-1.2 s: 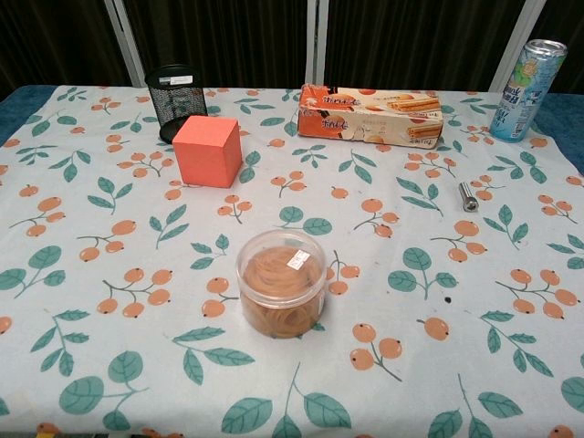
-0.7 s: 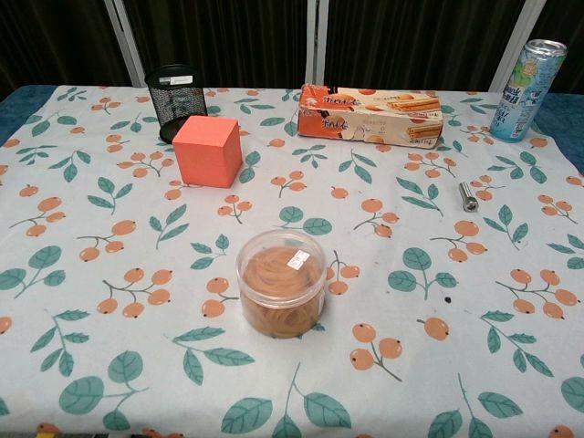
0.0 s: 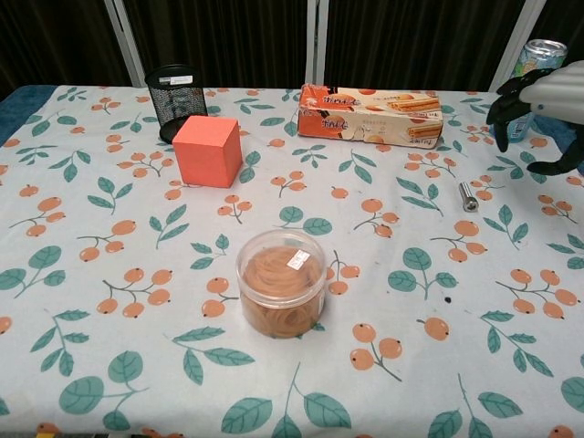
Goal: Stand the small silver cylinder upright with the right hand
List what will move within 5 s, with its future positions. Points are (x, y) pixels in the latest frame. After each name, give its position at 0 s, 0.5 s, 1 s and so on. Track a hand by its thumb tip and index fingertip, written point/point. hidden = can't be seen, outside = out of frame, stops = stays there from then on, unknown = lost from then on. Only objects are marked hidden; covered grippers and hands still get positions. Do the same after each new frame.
small silver bolt: (468, 197) (468, 197) (469, 199) (473, 202) (477, 204) (479, 183) (477, 163) (462, 170) stops
right robot hand: (528, 168)/(503, 150) (483, 184)/(459, 169) (478, 194)/(457, 181) (484, 199)/(468, 189) (486, 203)/(477, 196) (491, 176)/(481, 172) (486, 154)/(474, 151) (471, 162)/(458, 160) (473, 166)/(443, 165) (494, 135)/(450, 102) outside

